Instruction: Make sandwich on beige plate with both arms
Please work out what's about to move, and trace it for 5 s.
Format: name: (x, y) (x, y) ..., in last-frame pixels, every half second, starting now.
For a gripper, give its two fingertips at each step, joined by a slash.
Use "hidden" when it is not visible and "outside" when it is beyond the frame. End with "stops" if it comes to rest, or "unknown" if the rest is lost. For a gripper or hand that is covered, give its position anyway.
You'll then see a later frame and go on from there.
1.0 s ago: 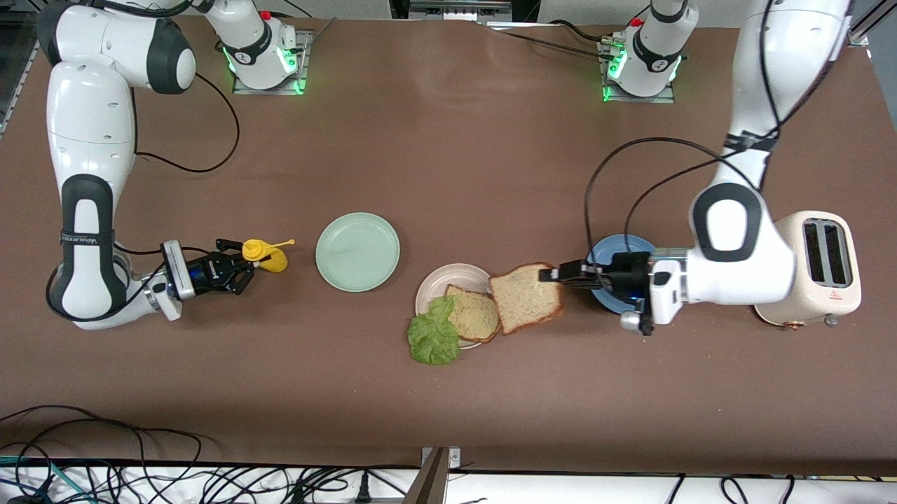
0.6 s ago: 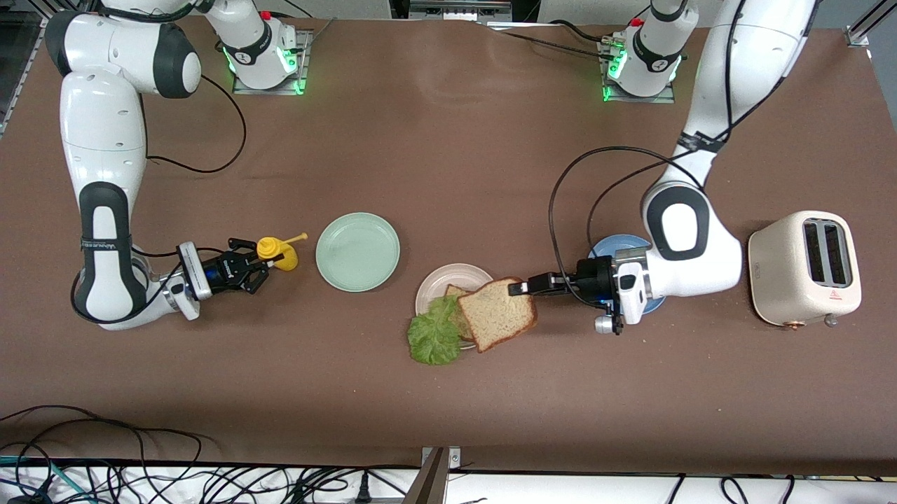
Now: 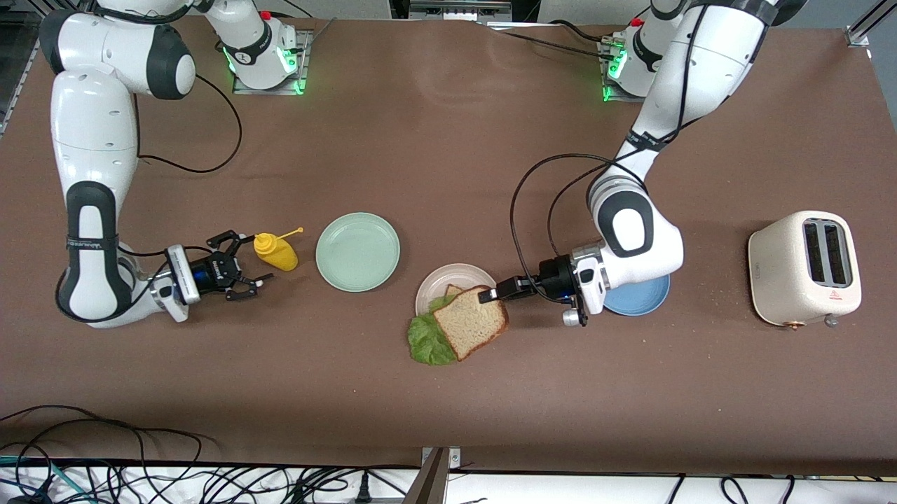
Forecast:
robot's left gripper: (479, 297)/(480, 298) (474, 287)/(475, 287) (469, 287)/(476, 289) (477, 297)/(504, 301) (497, 298)/(524, 300) (541, 298)/(568, 297) (570, 306)/(598, 305) (588, 303)/(619, 306) (622, 309)/(656, 313) (625, 311)/(657, 312) (621, 305)/(653, 306)
robot's right gripper: (271, 272)/(259, 237) (219, 270)/(207, 232) (201, 265)/(193, 228) (160, 272)/(174, 237) (142, 258)/(175, 232) (104, 202)/(154, 191) (54, 180)/(110, 177) (51, 158)/(108, 161) stops

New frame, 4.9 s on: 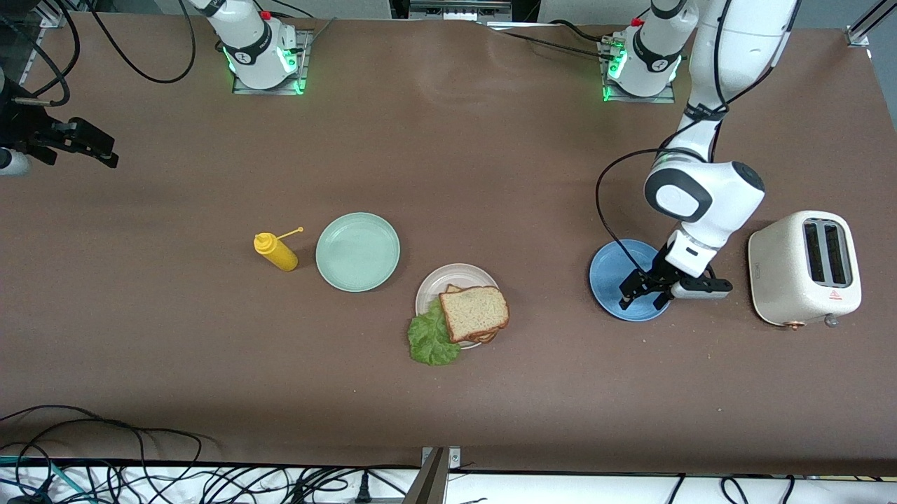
robot's left gripper: (623, 307)/(654, 308) (621, 279)/(656, 291) (675, 251)/(710, 272) (716, 240)/(759, 250) (720, 233)/(766, 234) (725, 213)/(772, 213) (747, 183)/(799, 183) (750, 165)/(804, 167) (744, 143)/(799, 147) (751, 162)/(804, 163) (741, 174)/(796, 176)
robot's right gripper: (55, 160)/(112, 163) (58, 142)/(114, 145) (64, 140)/(119, 143) (61, 140)/(116, 143) (58, 140)/(113, 144) (60, 141)/(115, 144) (64, 142)/(121, 143) stops

